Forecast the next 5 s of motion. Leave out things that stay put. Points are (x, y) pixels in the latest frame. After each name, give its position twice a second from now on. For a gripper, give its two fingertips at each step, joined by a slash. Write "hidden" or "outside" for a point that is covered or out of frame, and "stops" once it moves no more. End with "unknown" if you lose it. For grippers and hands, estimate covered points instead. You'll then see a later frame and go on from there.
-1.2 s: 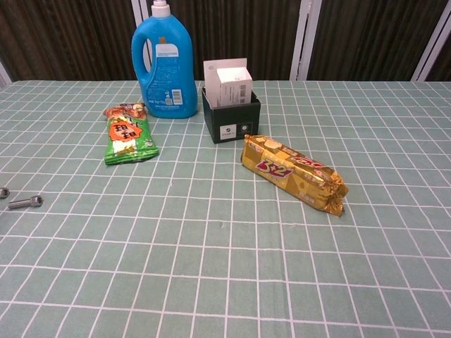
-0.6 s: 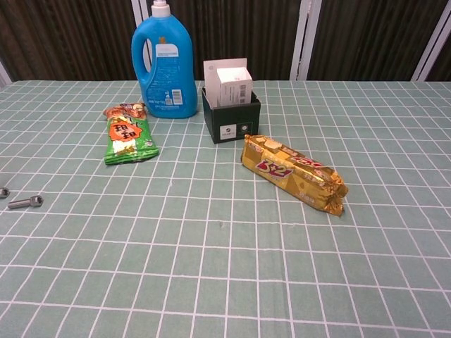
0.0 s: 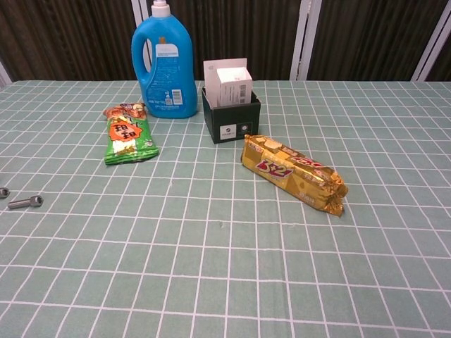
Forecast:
silver socket-head bolt: (1, 193) (1, 193) (1, 193) (2, 186) (4, 179) (7, 182) stops
black gripper: outside outside outside outside outside (1, 171)/(0, 181) (3, 170)/(0, 180) outside outside outside (16, 198)/(13, 212)

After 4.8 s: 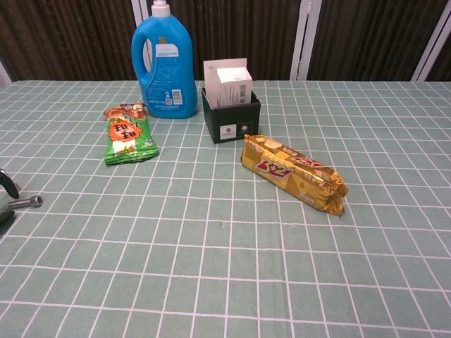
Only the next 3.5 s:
black gripper: (16, 197)/(13, 212) (15, 199)/(13, 211) (14, 200)/(13, 210) (9, 193)/(9, 203) (12, 187)/(12, 197) (15, 188)/(13, 198) (11, 172)/(3, 191) outside

